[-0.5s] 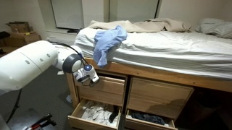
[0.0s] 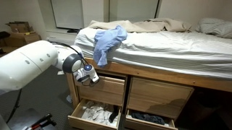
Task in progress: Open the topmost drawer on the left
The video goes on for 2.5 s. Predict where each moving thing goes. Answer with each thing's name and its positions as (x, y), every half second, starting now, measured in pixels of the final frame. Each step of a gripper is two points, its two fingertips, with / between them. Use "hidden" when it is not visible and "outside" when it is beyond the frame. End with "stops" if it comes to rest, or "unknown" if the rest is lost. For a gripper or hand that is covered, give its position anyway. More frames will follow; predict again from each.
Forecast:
wooden drawer: (100, 89) (100, 89) (97, 90) (94, 91) (93, 92) (92, 92)
gripper: (94, 83)/(95, 76) (95, 83)/(97, 76) (97, 88)/(100, 81) (89, 95)/(94, 88) (83, 95)/(89, 89) (82, 92)/(88, 85)

